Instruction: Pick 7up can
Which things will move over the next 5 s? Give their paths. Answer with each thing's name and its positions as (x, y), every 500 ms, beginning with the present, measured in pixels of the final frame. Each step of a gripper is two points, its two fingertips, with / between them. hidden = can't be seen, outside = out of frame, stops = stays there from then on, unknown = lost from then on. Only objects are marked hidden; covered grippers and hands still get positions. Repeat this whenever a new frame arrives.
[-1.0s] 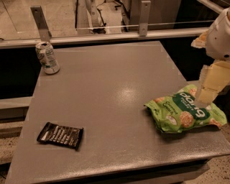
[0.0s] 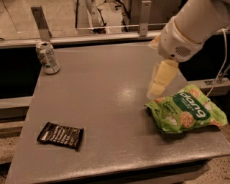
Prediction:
7up can: (48, 58) (48, 58) (48, 58) (48, 58) (48, 58) (48, 58) (48, 58) (47, 59) (46, 59) (53, 53) (63, 40)
robot gripper: (152, 97)/(150, 45) (125, 92)/(126, 42) (104, 88)/(109, 41) (86, 85)/(96, 40) (71, 81)/(84, 41) (58, 77)/(73, 41) (44, 73)/(62, 42) (40, 71)/(54, 48) (37, 70)/(47, 54) (44, 62)/(54, 48) (54, 49)/(63, 36)

